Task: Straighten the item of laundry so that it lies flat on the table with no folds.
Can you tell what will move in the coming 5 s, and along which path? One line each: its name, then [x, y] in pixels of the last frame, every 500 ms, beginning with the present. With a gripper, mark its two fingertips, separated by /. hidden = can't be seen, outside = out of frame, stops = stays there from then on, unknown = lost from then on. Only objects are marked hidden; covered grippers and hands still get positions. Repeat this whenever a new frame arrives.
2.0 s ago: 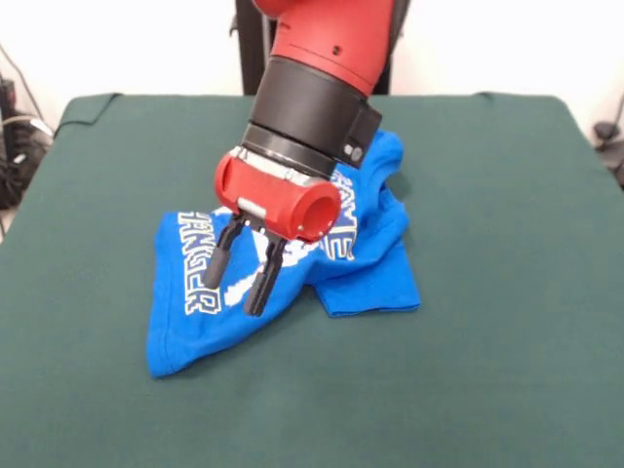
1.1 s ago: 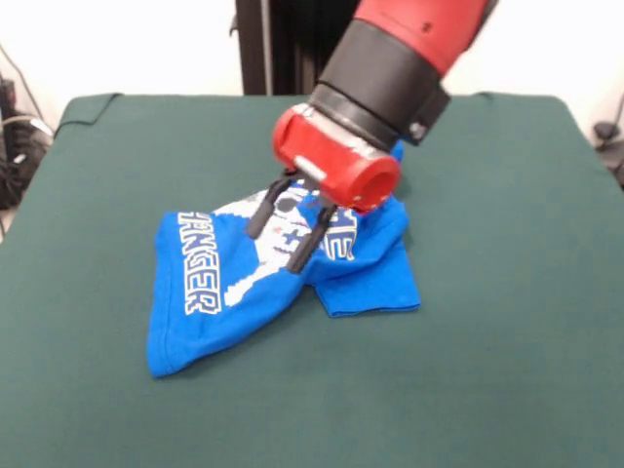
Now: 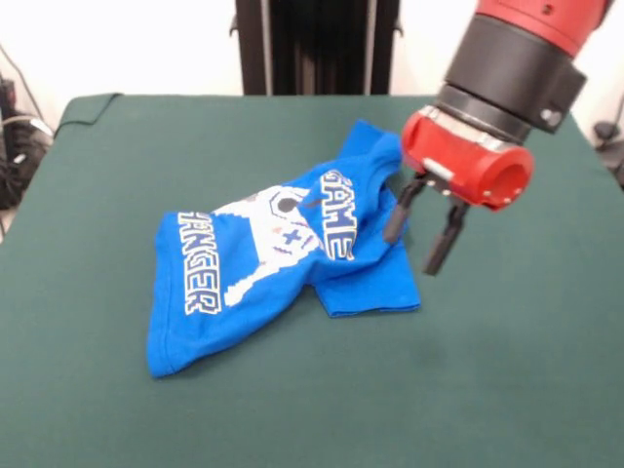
gripper: [422, 266]/[394, 243] [458, 272]/[430, 249] [427, 276]/[403, 251] [378, 289]/[358, 263] [377, 291]/[358, 265] [377, 289]/[359, 263] [379, 259]/[362, 233] [386, 247]/[367, 221] [383, 267]/[364, 240] [372, 293]/[355, 264] [363, 307]/[347, 279]

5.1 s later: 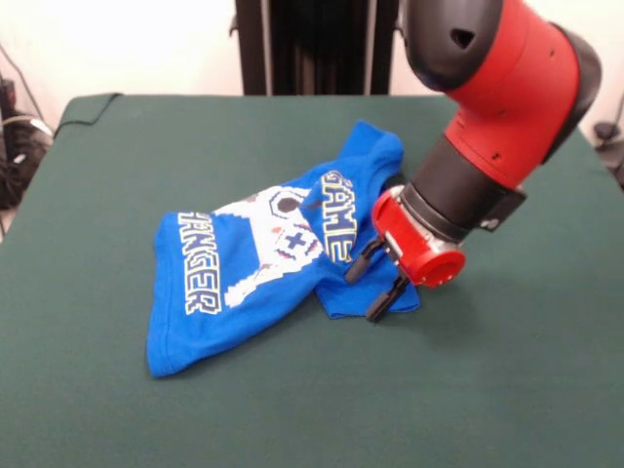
blue printed T-shirt: [284, 252] [284, 252] [284, 252] [284, 252] [284, 252] [284, 252] [284, 252] [284, 252] [284, 252] [284, 252] [303, 260]
gripper: [365, 314]/[349, 285] [365, 316]/[348, 287] [364, 316]/[348, 287] [373, 314]/[357, 285] [387, 311]/[370, 282] [397, 318]/[379, 289] [393, 326]/[377, 297] [397, 317]/[381, 288] [385, 295]/[385, 295] [385, 293]/[385, 293] [428, 296]/[428, 296]

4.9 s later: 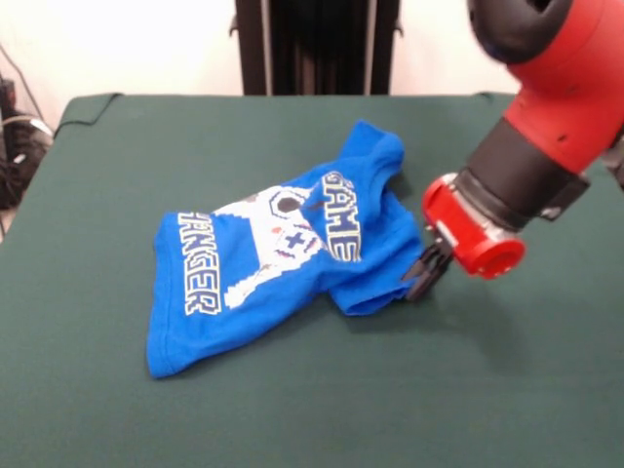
blue printed T-shirt: [287, 252] [369, 296] [427, 336] [445, 352] stops
gripper: [405, 291]/[405, 291] [530, 316]/[530, 316] outside [545, 339]/[516, 325] [540, 314]/[508, 292] [594, 275]/[554, 256] [558, 218]/[524, 196] [524, 221]/[493, 197] [469, 268]/[443, 243] [444, 296]/[421, 271] [472, 302]/[444, 278]

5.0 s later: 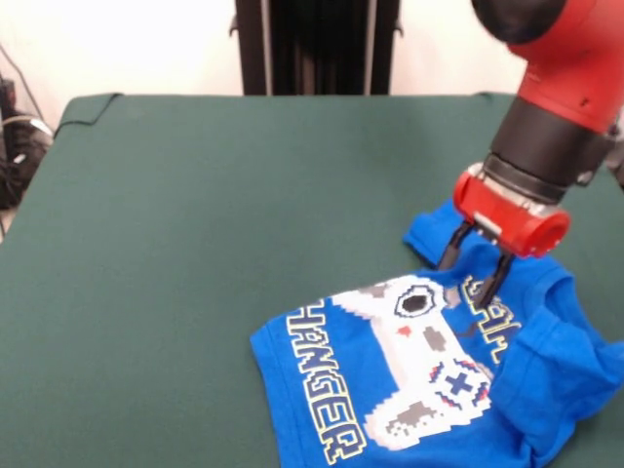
gripper: [473, 302]/[445, 278] [517, 296]/[484, 273] [550, 298]/[511, 274] [556, 294]/[516, 271] [557, 296]/[516, 273] [575, 304]/[531, 280] [586, 322]/[540, 297] [565, 341]/[525, 315] [542, 363]/[507, 336] outside/[598, 359] outside

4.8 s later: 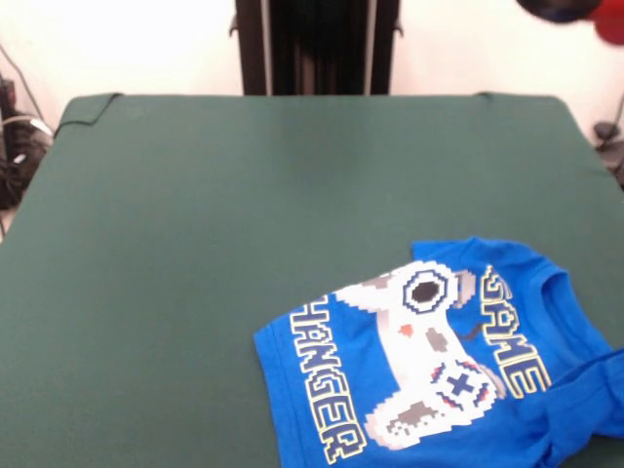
gripper: outside outside outside outside outside outside/[598, 152] [599, 187]/[556, 166] [600, 253]/[556, 233] [542, 294]/[509, 270] [547, 336]/[511, 316] [575, 336]/[534, 318]

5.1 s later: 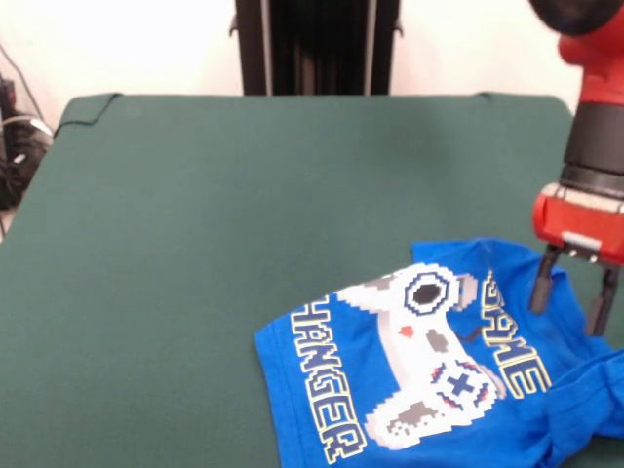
gripper: [581, 334]/[539, 316] outside/[599, 308] outside outside outside outside outside outside/[598, 341] [608, 366]/[558, 350] [596, 378]/[550, 363] outside/[607, 380]

